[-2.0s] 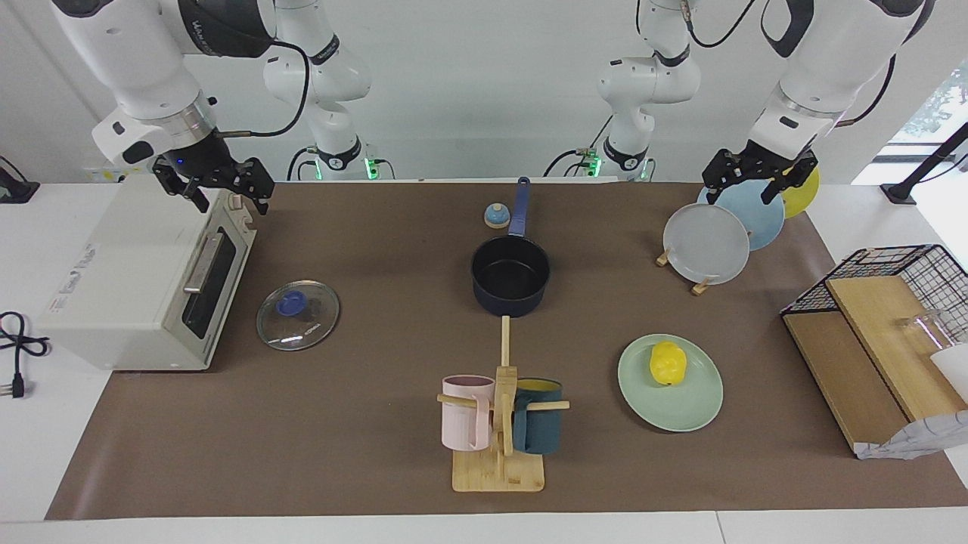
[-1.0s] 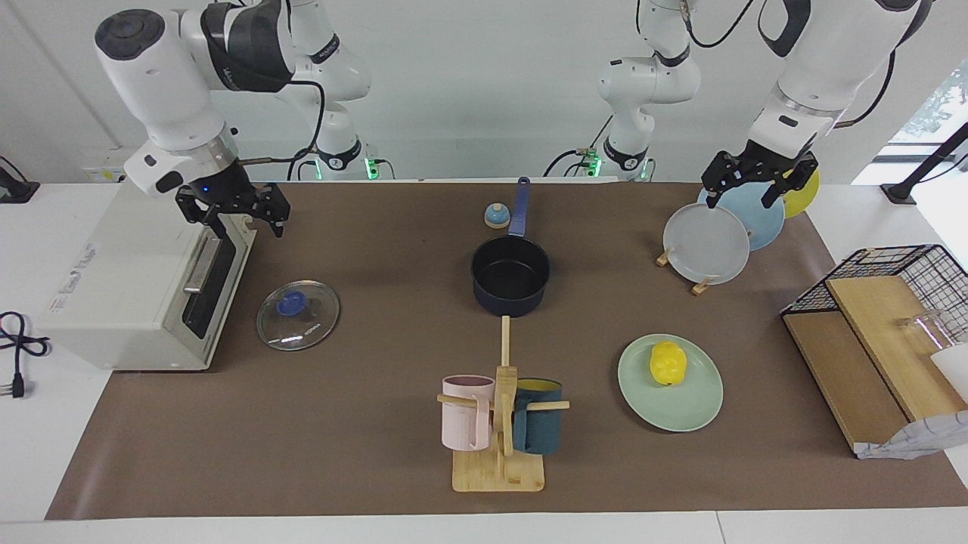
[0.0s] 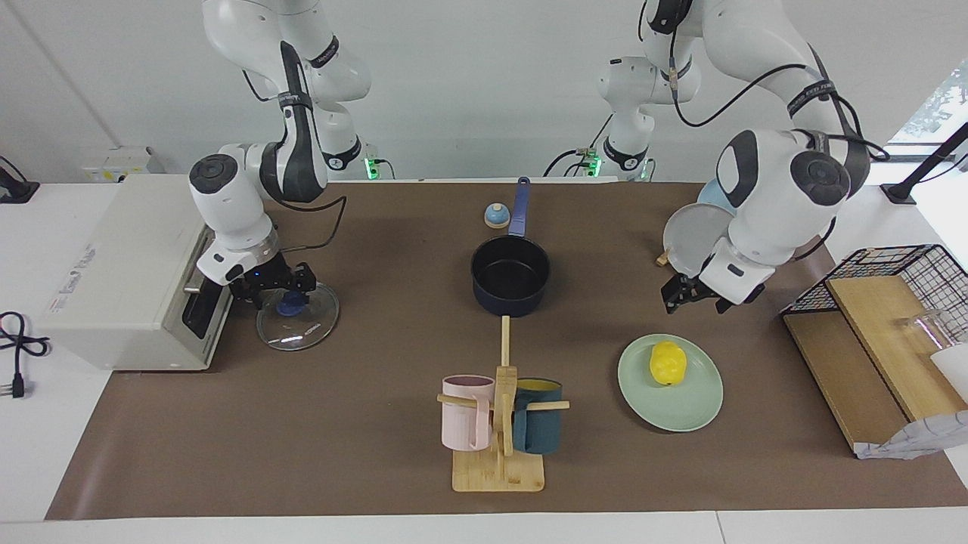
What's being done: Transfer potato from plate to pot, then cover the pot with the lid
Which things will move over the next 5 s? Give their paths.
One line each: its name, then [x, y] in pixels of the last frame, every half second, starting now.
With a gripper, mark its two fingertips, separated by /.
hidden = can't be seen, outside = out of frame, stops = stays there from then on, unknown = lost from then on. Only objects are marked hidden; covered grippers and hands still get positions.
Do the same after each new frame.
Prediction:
yellow potato: [667, 363] [667, 363] [667, 363] [667, 363] [671, 363] [667, 301] [557, 263] [515, 257] [509, 263] [504, 269] [504, 269]
glass lid with blue knob: [298, 314] [298, 314] [298, 314] [298, 311] [279, 284] [275, 251] [285, 251] [286, 251] [286, 251] [286, 251] [302, 249]
robot's left gripper: [672, 310]/[718, 309] [658, 365]/[703, 364] [656, 377]/[700, 376] [651, 378]/[690, 377] [657, 378]/[686, 376] [652, 320]/[683, 317] [538, 277]/[568, 273] [499, 271]/[526, 268] [488, 281]/[513, 279] [488, 285]/[514, 282] [490, 277]/[528, 274]
robot's right gripper: [259, 306]/[303, 301] [268, 310]/[311, 302] [269, 311]/[309, 302] [276, 308]/[305, 301] [257, 283]/[290, 274] [248, 242]/[285, 234] [260, 243]/[297, 235] stops

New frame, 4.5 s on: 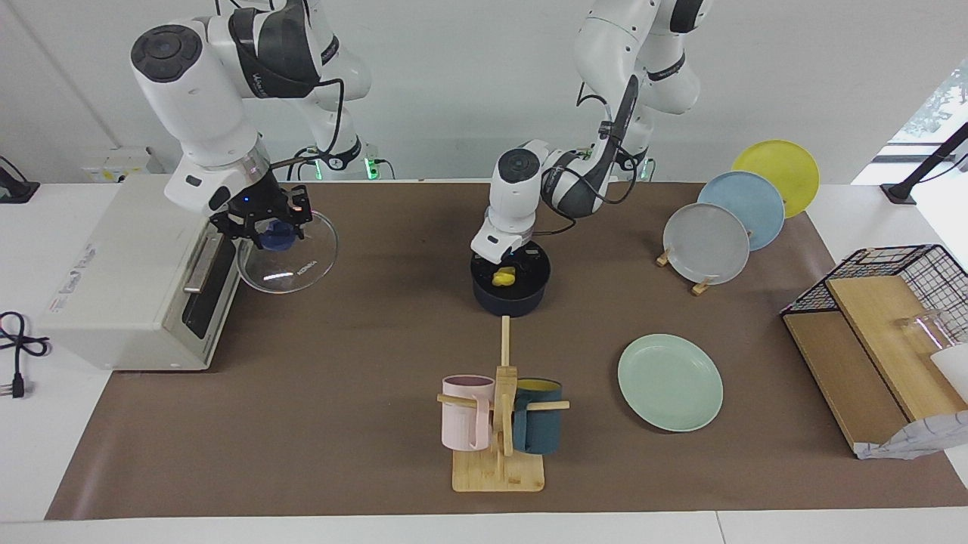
glass lid with blue knob: [286, 251] [303, 249] [334, 247] [485, 244] [507, 263] stops
robot's left gripper: [488, 285]/[514, 282] [492, 276]/[530, 272] [549, 244]/[594, 239] [668, 220]/[718, 221] [705, 221]/[756, 221] [709, 210]/[761, 210] [713, 197]/[764, 197] [718, 207]/[770, 206] stops
robot's right gripper: [260, 243]/[297, 235] [262, 243]/[299, 235] [305, 238]/[341, 232] [467, 234]/[499, 230] [491, 257]/[520, 252] [496, 257]/[524, 253] [496, 260]/[524, 257] [498, 260]/[526, 258] [477, 247]/[522, 247] [370, 236]/[423, 238] [260, 197]/[318, 200]

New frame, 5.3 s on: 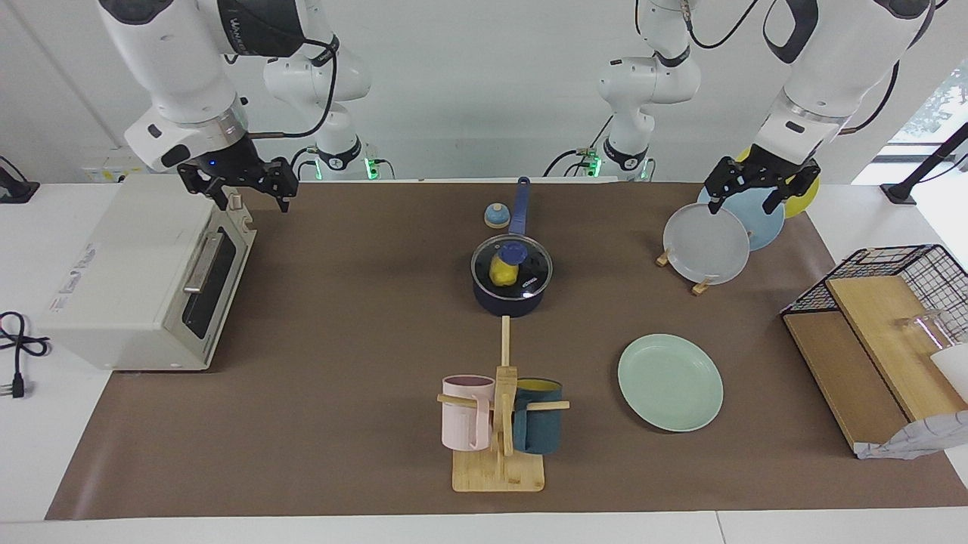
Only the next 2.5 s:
robot's right gripper: [227, 204]/[284, 206] [207, 201]/[264, 202] [205, 203]/[261, 204] [196, 202]/[252, 203] [194, 201]/[250, 201] [205, 201]/[260, 199]

